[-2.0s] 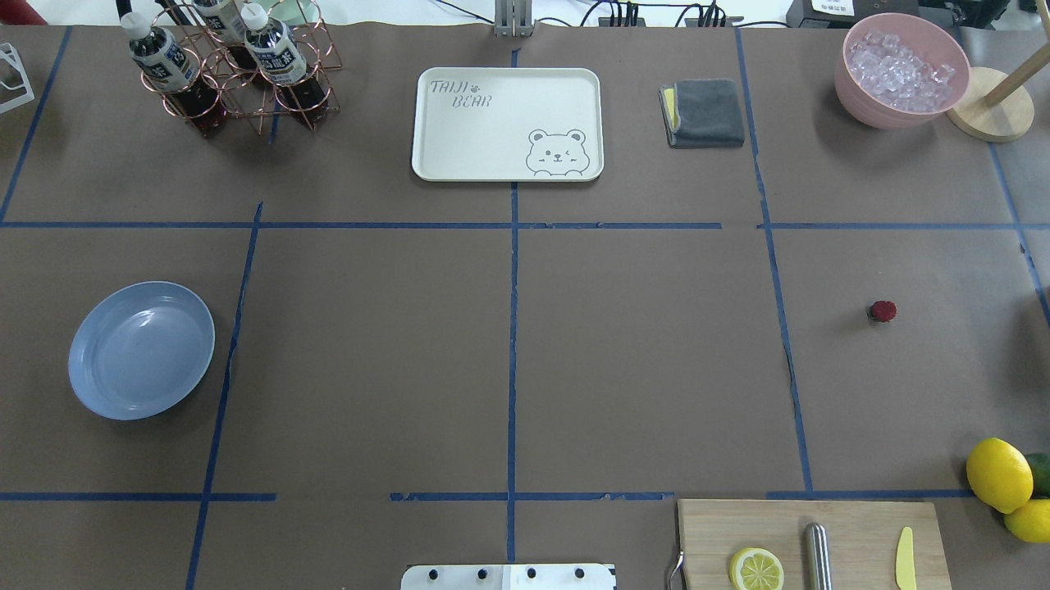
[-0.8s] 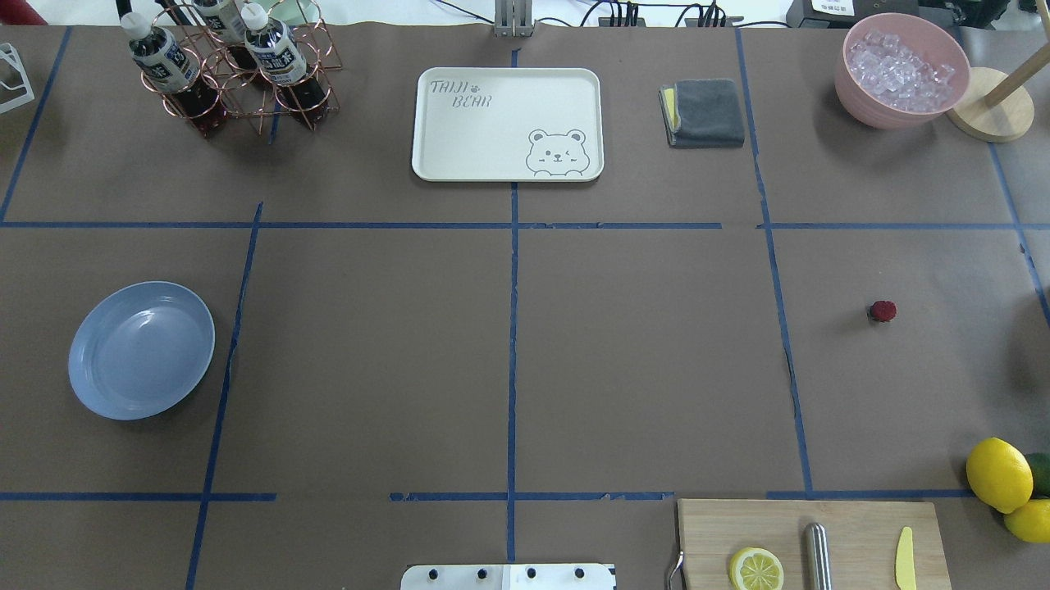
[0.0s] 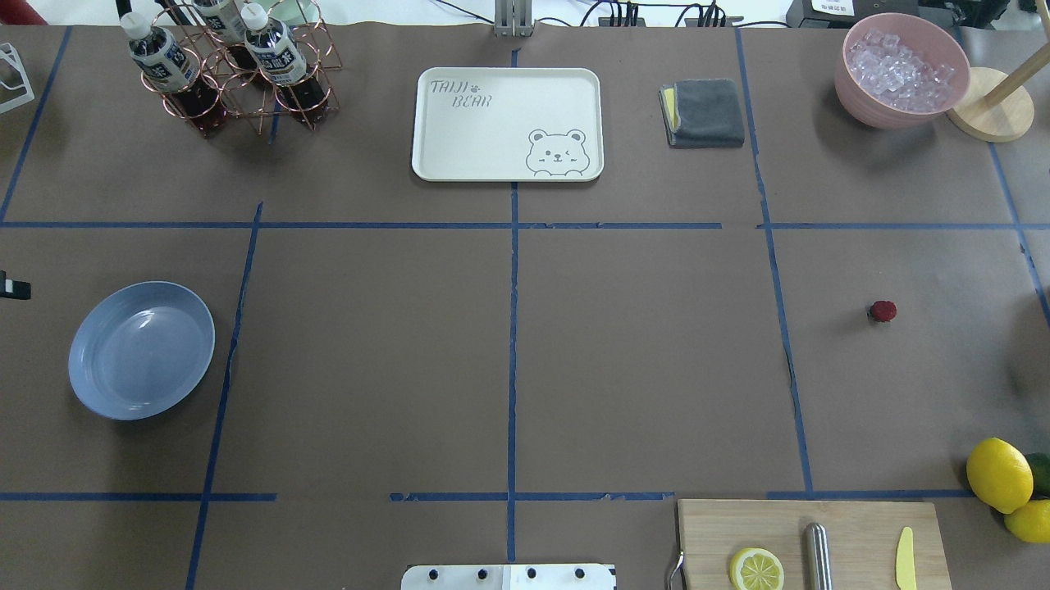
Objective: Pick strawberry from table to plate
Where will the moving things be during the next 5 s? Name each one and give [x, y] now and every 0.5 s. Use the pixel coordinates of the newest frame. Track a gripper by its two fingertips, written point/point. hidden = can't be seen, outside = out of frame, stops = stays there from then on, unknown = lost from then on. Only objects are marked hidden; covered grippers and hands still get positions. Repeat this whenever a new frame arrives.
blue plate: [141, 349] [141, 349] [139, 350] [138, 351] [147, 342] [160, 302] [244, 257] [457, 268] [476, 283] [493, 307] [507, 328]
robot's left gripper: outside/[31, 294] [50, 338]/[100, 330] [68, 350]/[112, 344] [81, 355]/[91, 353] [77, 366]/[80, 366] [76, 316]/[79, 315] [215, 254]/[218, 253] [391, 297]/[394, 295] [444, 343]/[446, 341] [437, 371]/[464, 352] [395, 343]/[453, 311]
robot's right gripper: outside outside outside outside outside [1042, 183]/outside [975, 203]/[1033, 209] [915, 227]/[971, 233] [901, 240]/[957, 247] [900, 245]/[956, 251] [883, 262]/[940, 265]

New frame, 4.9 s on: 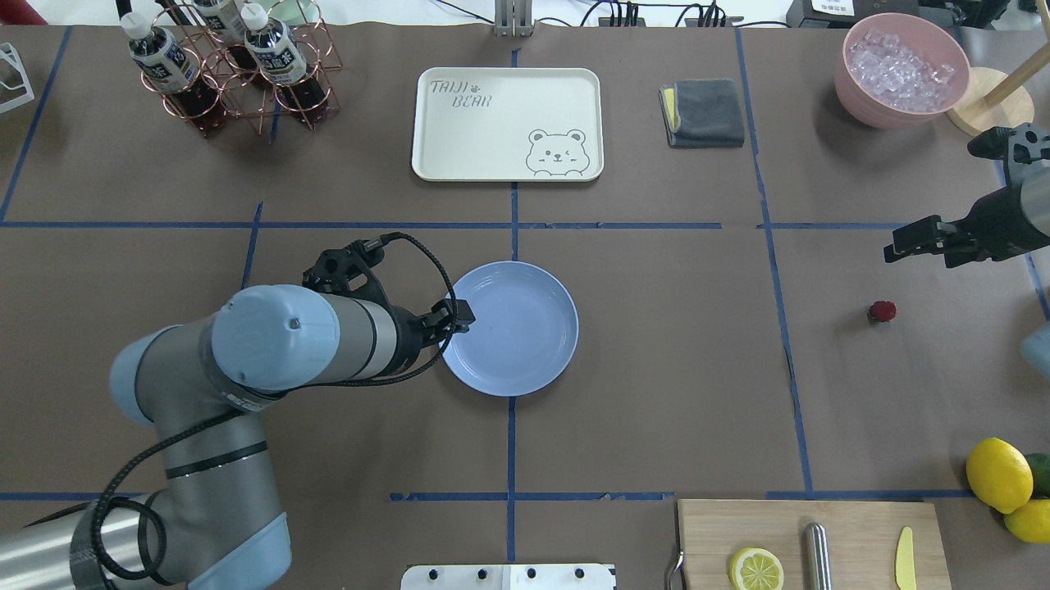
red strawberry: [883, 311] [883, 311] [883, 311] [883, 311] [881, 311] [873, 300] [802, 270] [701, 233] [580, 280] [528, 313] [512, 322]
robot's left gripper: [405, 355]/[461, 323] [343, 266]/[404, 232] [314, 242]/[376, 209] [303, 233]/[365, 200] [301, 232]/[363, 199] [276, 209]/[341, 176] [168, 158]/[242, 141] [36, 138]/[115, 147] outside/[17, 137] outside outside
robot's right gripper: [886, 257]/[943, 262] [865, 290]/[922, 290] [859, 307]/[913, 305] [860, 311]/[908, 309] [870, 312]/[892, 311] [862, 298]/[881, 297] [801, 254]/[820, 253] [657, 238]/[678, 239] [548, 291]/[569, 292] [507, 318]/[528, 319] [500, 323]/[521, 324]

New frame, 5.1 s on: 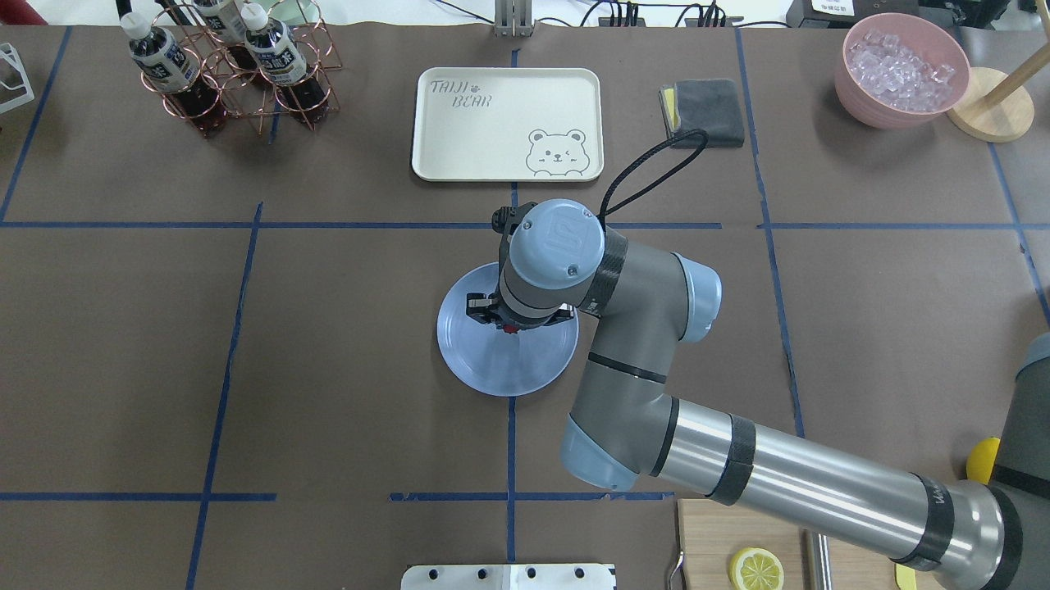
robot's right gripper: [501, 323]/[521, 324] [501, 329]/[521, 330] [482, 324]/[534, 328] [539, 272]/[604, 277] [719, 230]/[785, 218] [938, 198]/[998, 180] outside outside outside outside outside

